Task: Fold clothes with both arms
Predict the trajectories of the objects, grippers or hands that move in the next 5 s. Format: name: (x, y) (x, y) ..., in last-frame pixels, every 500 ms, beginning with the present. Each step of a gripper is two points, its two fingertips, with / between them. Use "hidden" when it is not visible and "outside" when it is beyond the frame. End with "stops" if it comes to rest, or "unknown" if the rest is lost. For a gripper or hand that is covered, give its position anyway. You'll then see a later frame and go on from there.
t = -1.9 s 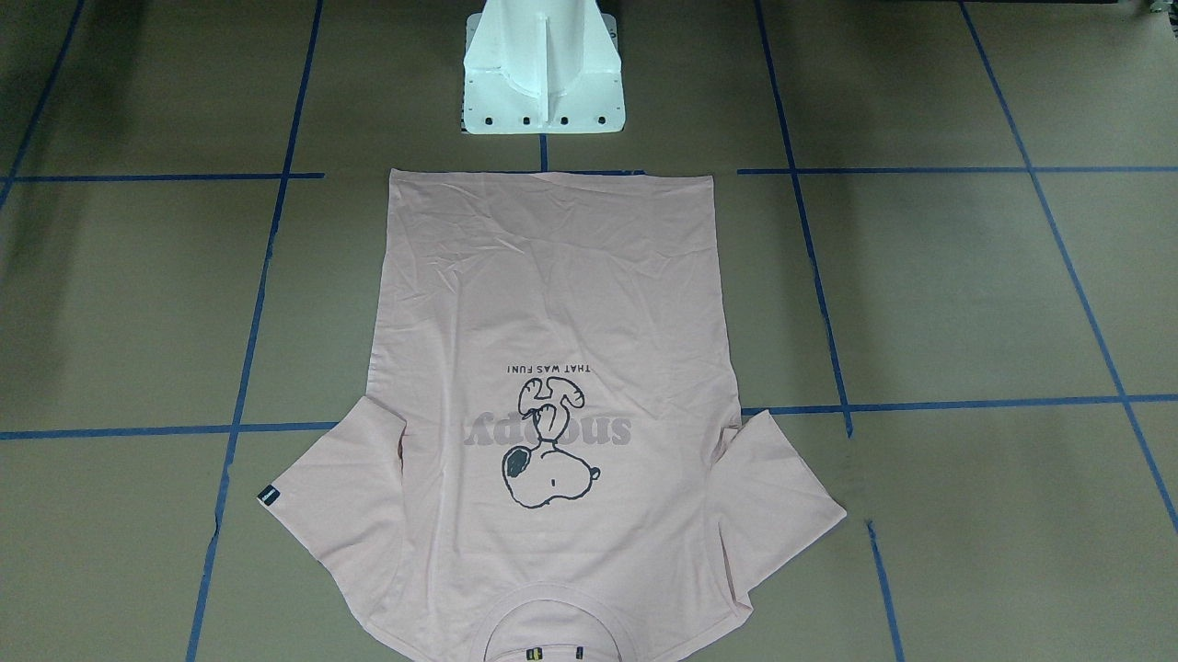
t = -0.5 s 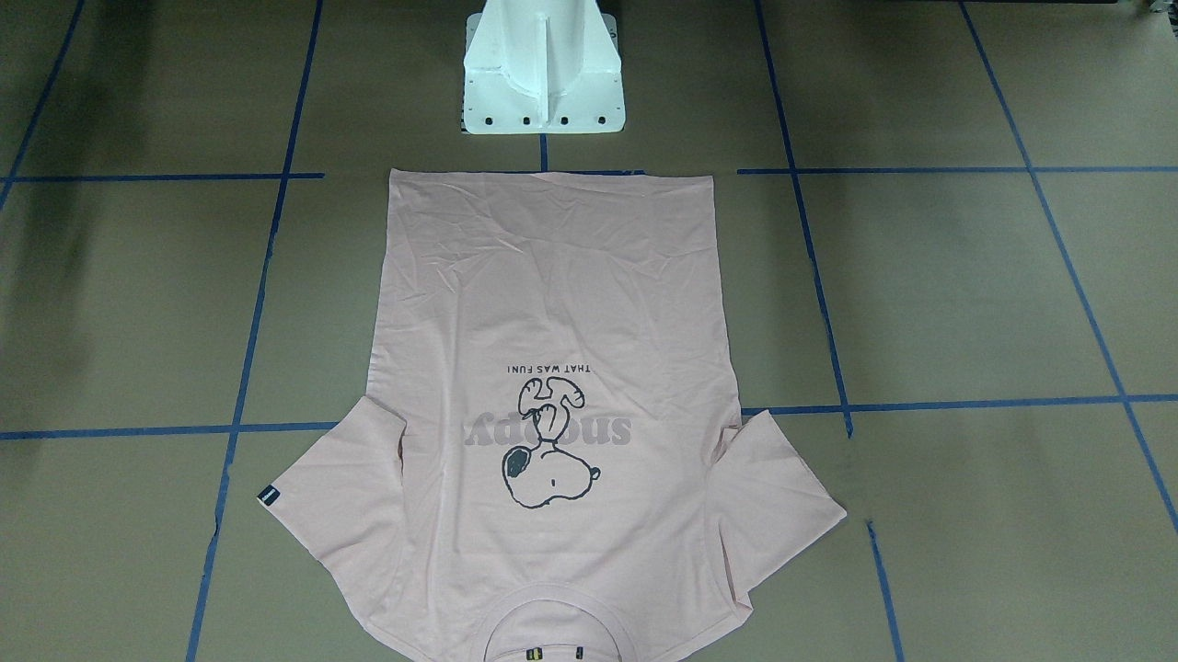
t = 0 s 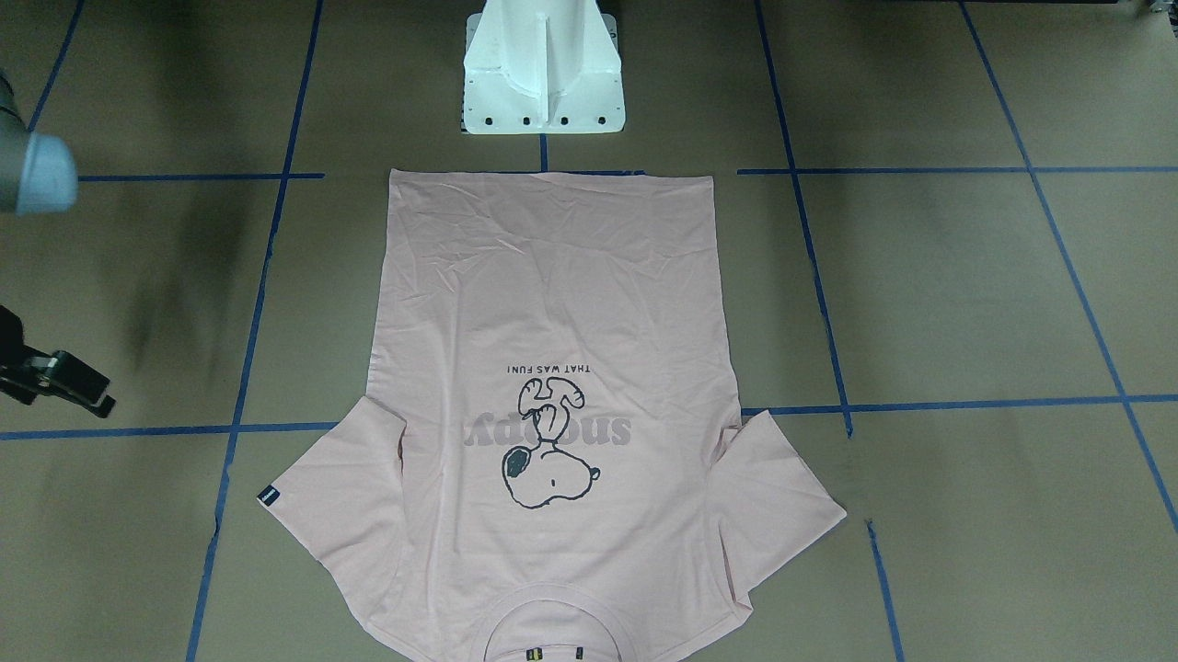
robot's left gripper: outside outside outside outside outside outside outside outside outside (1156, 316)/(1090, 294) (973, 433)/(903, 419)
robot's right gripper: (101, 409)/(30, 398) (243, 482)/(185, 460) (270, 507)/(223, 485) (280, 514)/(240, 496) (277, 511)/(249, 499) (267, 506)/(266, 506) (335, 506)/(334, 506) (404, 506)/(403, 506) (443, 522)/(407, 505) (437, 492)/(375, 466) (332, 380)/(276, 364)

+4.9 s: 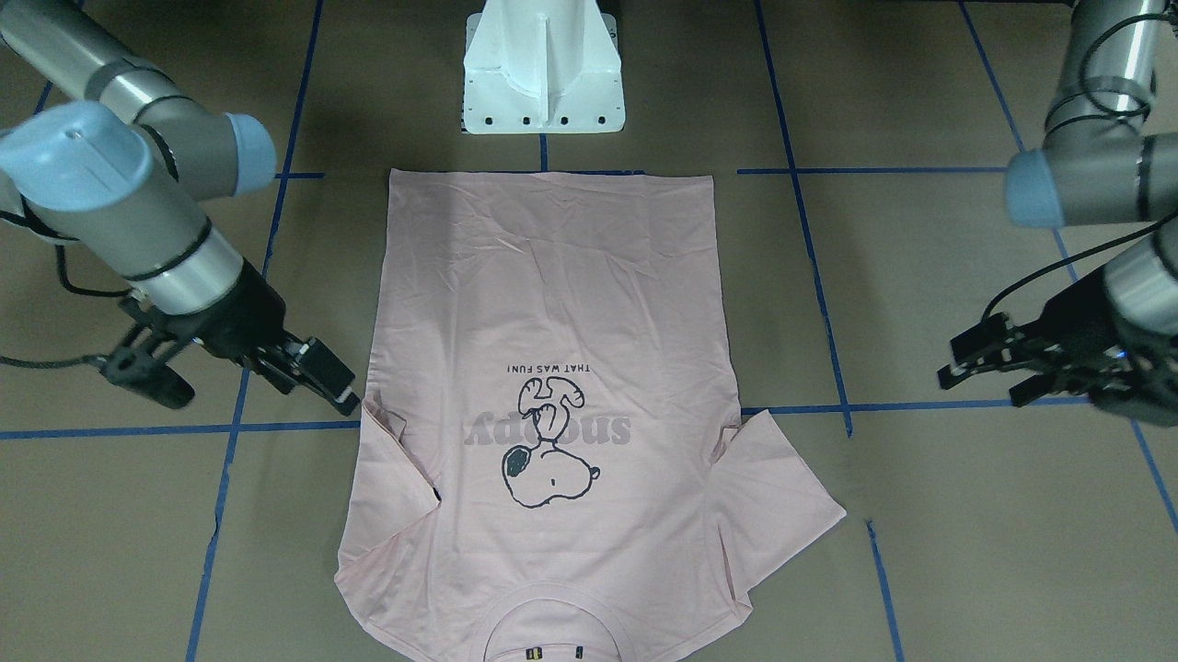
robot's left gripper: (990, 420)/(921, 404) (892, 490)/(828, 484) (870, 531)/(814, 526) (861, 534)/(813, 529) (836, 533)/(832, 533) (784, 517)/(783, 517) (695, 499)/(695, 499) (674, 526)/(674, 526) (684, 542)/(680, 542) (697, 487)/(641, 487) (711, 394)/(652, 384)
robot's right gripper: (341, 394)/(285, 377) (292, 323)/(240, 312) (287, 319)/(235, 308) (290, 321)/(238, 311) (293, 319)/(241, 309) (298, 321)/(246, 311) (300, 325)/(247, 314) (301, 326)/(248, 315) (301, 326)/(249, 315) (324, 317)/(272, 306) (419, 256)/(374, 243)

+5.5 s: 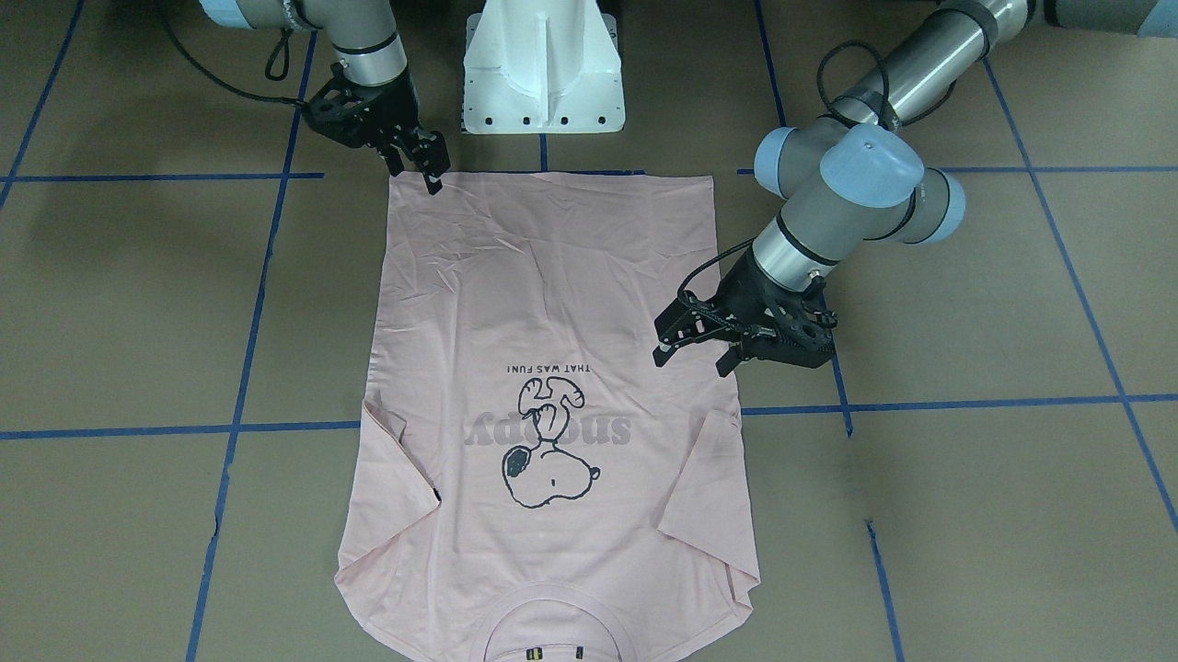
robot's left gripper: (715, 376)/(656, 365) (716, 376)/(657, 364) (714, 375)/(656, 364) (713, 375)/(655, 364) (711, 369)/(654, 361) (702, 263)/(648, 261) (744, 200)/(694, 207) (728, 183)/(687, 192) (724, 185)/(688, 192) (714, 187)/(693, 191) (712, 186)/(696, 190)
robot's right gripper: (436, 194)/(398, 176) (426, 182)/(394, 162) (417, 189)/(387, 169) (408, 190)/(386, 175) (400, 181)/(399, 180) (403, 173)/(403, 173) stops

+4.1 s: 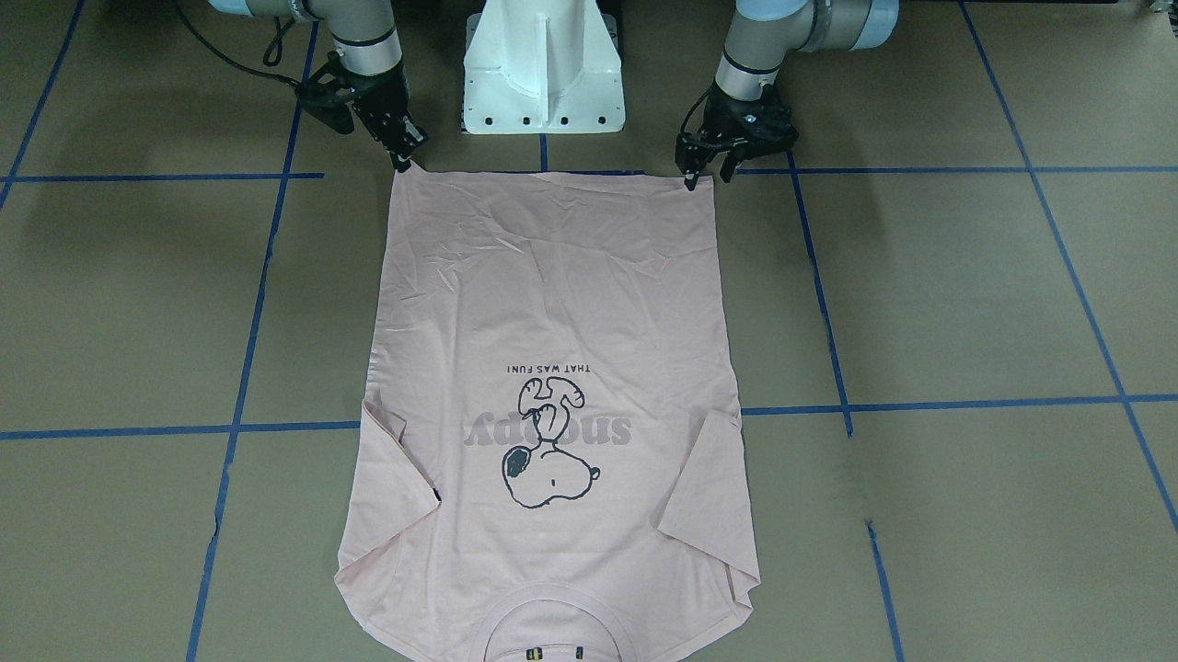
pink Snoopy T-shirt: (548, 428) (548, 428) (548, 428) (548, 427) (548, 425) (548, 419) (542, 407) (543, 439) (544, 455) (546, 468) (547, 478)
robot's left gripper: (722, 185)/(688, 192) (714, 187)/(692, 191) (712, 185)/(695, 189) (713, 184)/(696, 188) (702, 184)/(702, 184) (690, 145)/(689, 145) (686, 140)/(686, 141) (702, 279)/(701, 279) (739, 410)/(738, 410) (753, 487)/(752, 488) (764, 518)/(763, 518)
robot's right gripper: (404, 172)/(403, 171) (404, 171)/(403, 171) (404, 172)/(403, 171) (405, 171)/(404, 171) (404, 171)/(404, 171) (387, 150)/(386, 150) (371, 141)/(371, 141) (369, 262)/(368, 262) (336, 401)/(335, 400) (331, 496)/(330, 495) (330, 533)/(328, 532)

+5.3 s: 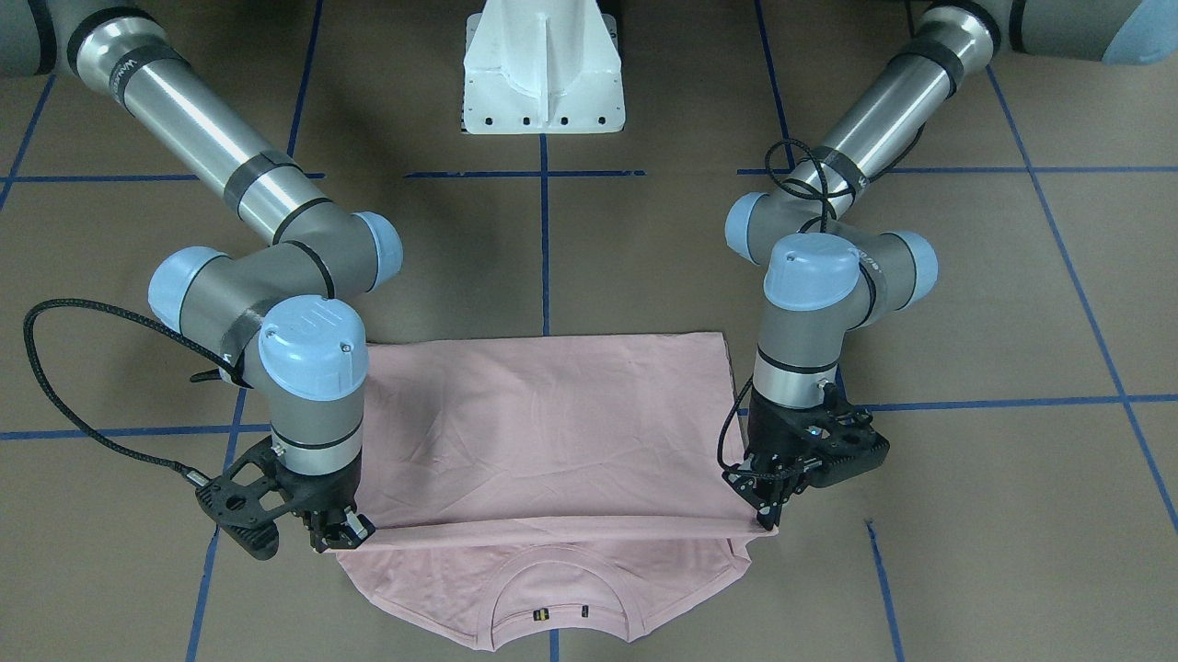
robot's left gripper: (766, 529)/(765, 529) (761, 535)/(759, 535) (764, 530)/(749, 535) (764, 509)/(747, 513) (770, 501)/(753, 505) stops
robot's right gripper: (324, 547)/(323, 546) (336, 549)/(334, 548) (350, 543)/(339, 534) (349, 526)/(318, 502) (336, 440)/(304, 415) (376, 390)/(344, 366) (388, 373)/(359, 352) (379, 366)/(353, 347) (377, 358)/(351, 340) (376, 355)/(354, 340) (370, 344)/(369, 343)

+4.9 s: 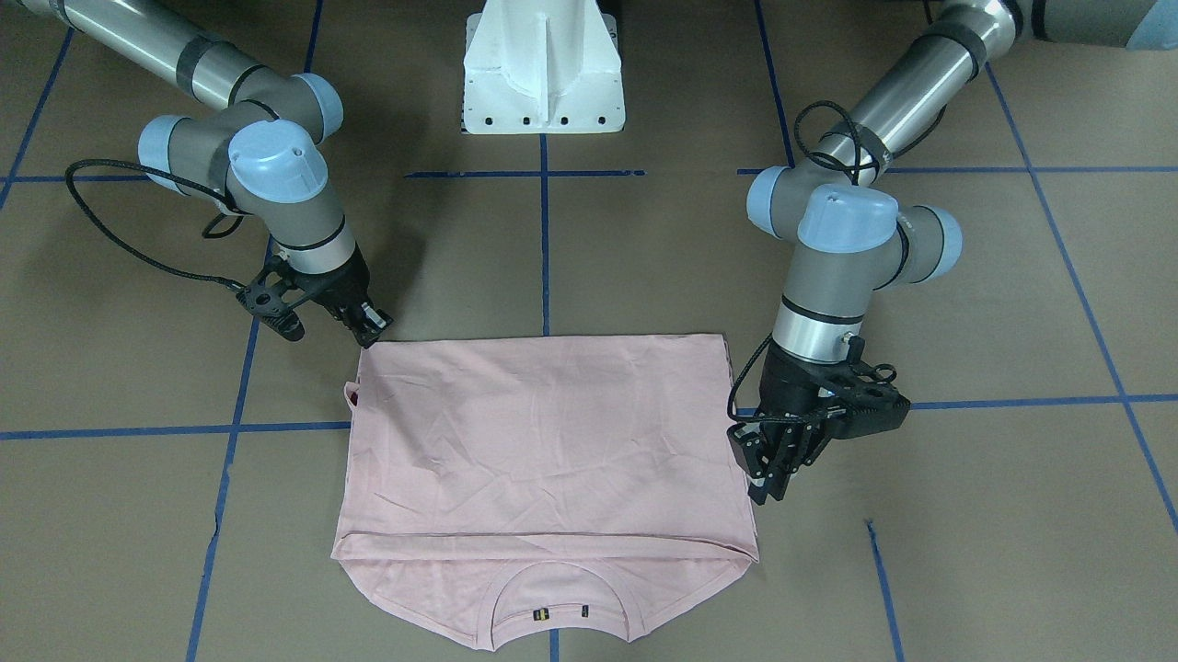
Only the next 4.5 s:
pink Snoopy T-shirt: (545, 480) (507, 393) (469, 306) (461, 284) stops
robot's left gripper: (772, 502)/(755, 506) (764, 493)/(746, 496) (740, 463)/(723, 465) (710, 401)/(692, 401) (678, 304)/(657, 306) (664, 263)/(635, 269) (666, 264)/(631, 273) (668, 279)/(634, 288) (674, 284)/(647, 292) (672, 284)/(651, 291)
robot's right gripper: (370, 345)/(369, 345) (365, 267)/(364, 267) (398, 110)/(397, 109) (415, 75)/(393, 64) (389, 144)/(342, 115) (327, 197)/(280, 167) (321, 210)/(274, 179) stops

